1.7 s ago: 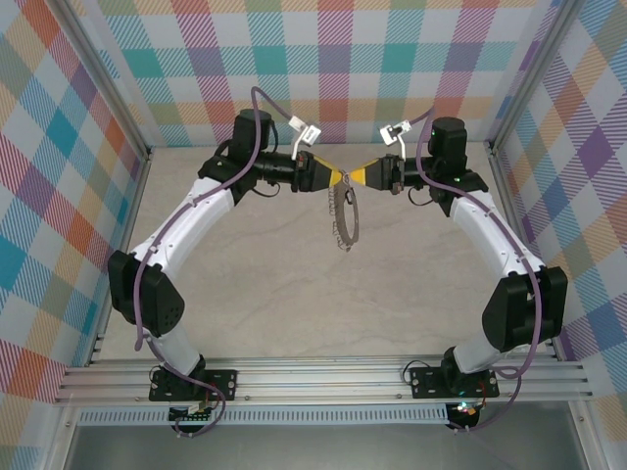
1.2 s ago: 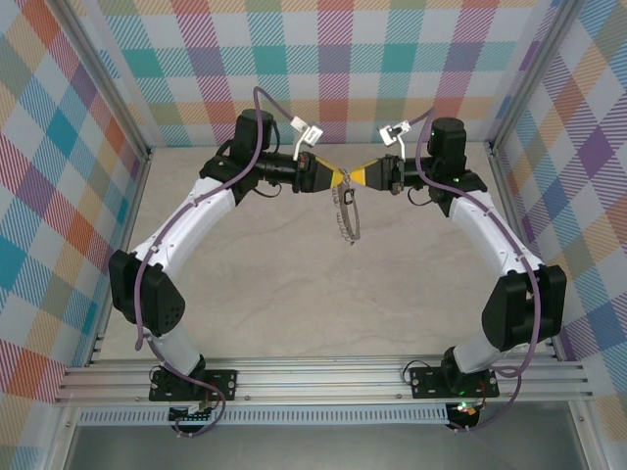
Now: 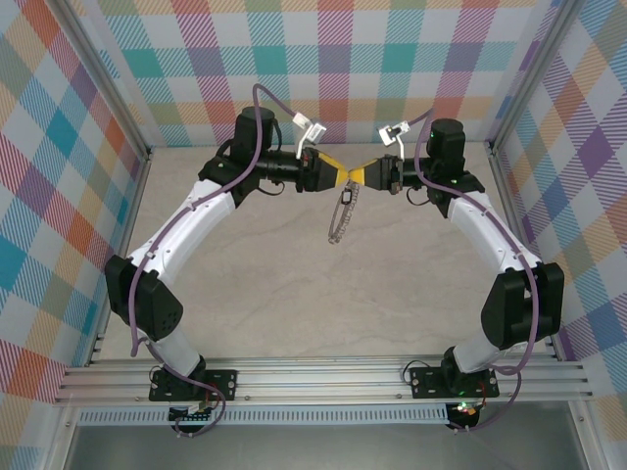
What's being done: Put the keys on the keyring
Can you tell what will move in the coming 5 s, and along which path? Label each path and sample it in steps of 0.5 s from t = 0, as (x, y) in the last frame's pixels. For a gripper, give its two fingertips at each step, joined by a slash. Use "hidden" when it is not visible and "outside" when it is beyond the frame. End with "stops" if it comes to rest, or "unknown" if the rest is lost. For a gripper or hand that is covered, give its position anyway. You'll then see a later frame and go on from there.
metal plate with keyrings: (343, 211) (343, 211) (343, 212) (343, 212) (343, 207) (342, 199) (345, 194) (350, 196) (348, 191) stops
key with black tag: (347, 194) (347, 194) (347, 194) (347, 194) (348, 191) (347, 189) (347, 187) (350, 180) stops
robot's left gripper: (344, 171)/(347, 176) (344, 167)/(348, 173) (348, 173)/(350, 176) (349, 179)/(349, 179) (348, 178)/(348, 178) (351, 173)/(351, 173) (349, 168)/(349, 168) (349, 163)/(349, 163) (350, 157)/(350, 157) (352, 160)/(352, 160) (353, 161)/(353, 161)
robot's right gripper: (350, 176)/(350, 176) (350, 177)/(350, 177) (350, 177)/(350, 177) (351, 177)/(351, 177) (361, 186)/(363, 184) (352, 186)/(354, 184) (350, 188)/(352, 186) (366, 176)/(368, 175) (348, 177)/(350, 176) stops

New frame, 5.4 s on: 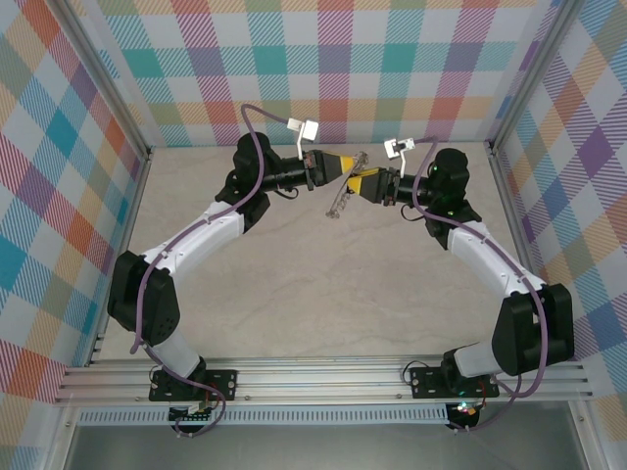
metal plate with keyrings: (347, 186) (348, 191) (349, 197) (349, 203) (350, 205) (349, 206) (347, 207) (347, 206) (348, 205) (350, 201) (351, 199)
robot's left gripper: (353, 162)/(353, 162) (353, 161)/(353, 161) (350, 167)/(350, 167) (349, 171)/(349, 171) (349, 175)/(349, 175) (349, 175)/(349, 175) (349, 175)/(349, 175) (349, 176)/(349, 176) (347, 175)/(347, 175) (331, 171)/(339, 175) (320, 176)/(330, 180)
robot's right gripper: (349, 182)/(350, 179) (350, 180)/(350, 180) (356, 186)/(356, 186) (360, 183)/(360, 183) (360, 177)/(361, 177) (358, 172)/(358, 172) (358, 187)/(358, 187) (358, 177)/(359, 177) (356, 169)/(356, 169) (358, 170)/(359, 169) (357, 177)/(358, 177)

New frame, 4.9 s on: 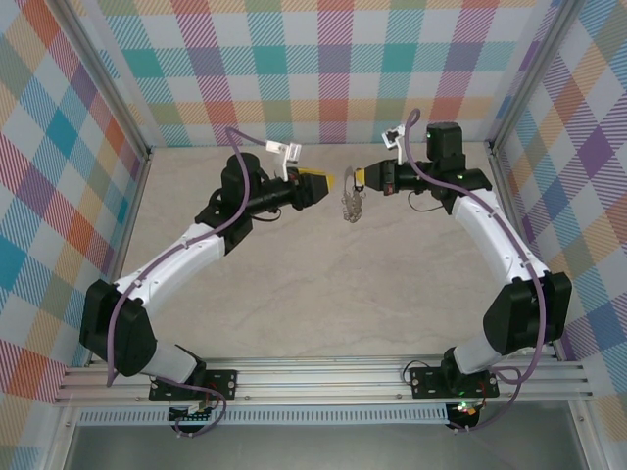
metal plate with keyrings: (352, 197) (347, 210) (353, 195) (367, 203) (351, 207) (332, 202) (333, 204) (328, 209) (330, 204) (345, 195) (341, 211)
key with black tag: (359, 181) (356, 187) (357, 176) (367, 190) (357, 186) (335, 185) (332, 189) (333, 193) (337, 182) (349, 178) (350, 225)
robot's left gripper: (323, 174)/(332, 178) (315, 182)/(325, 184) (310, 180)/(320, 182) (311, 180)/(320, 181) (311, 180)/(320, 181) (310, 180)/(320, 181) (309, 178)/(319, 180) (309, 180)/(319, 181) (309, 180)/(319, 181) (310, 181)/(320, 182) (310, 185)/(319, 186)
robot's right gripper: (357, 176)/(358, 176) (355, 183)/(355, 183) (355, 174)/(355, 174) (367, 193)/(367, 194) (361, 182)/(361, 182) (331, 181)/(331, 181) (331, 186)/(331, 186) (332, 189)/(332, 189) (336, 179)/(337, 179) (348, 174)/(348, 174) (348, 221)/(348, 221)

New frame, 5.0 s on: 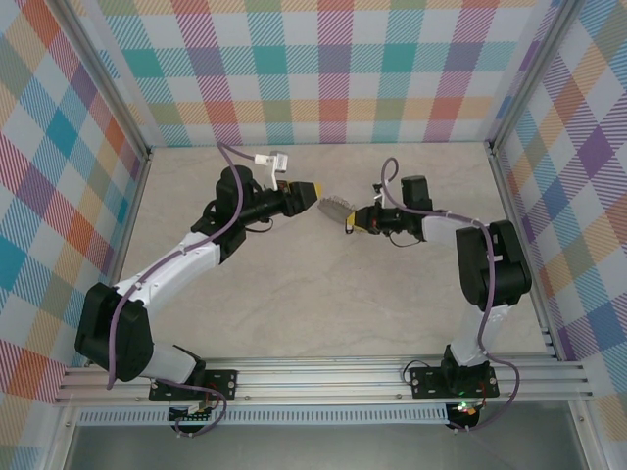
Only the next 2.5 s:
metal plate with keyrings: (341, 211) (340, 218) (338, 225) (337, 231) stops
key with black tag: (350, 225) (344, 239) (337, 253) (331, 267) stops
robot's left gripper: (310, 185)/(319, 186) (310, 187)/(319, 188) (309, 188)/(318, 189) (262, 186)/(290, 188) (185, 215)/(222, 207) (193, 242)/(226, 237)
robot's right gripper: (348, 222)/(348, 222) (340, 248)/(340, 249) (339, 253)/(347, 257) (377, 214)/(403, 218) (441, 216)/(476, 228) (425, 229)/(459, 234)

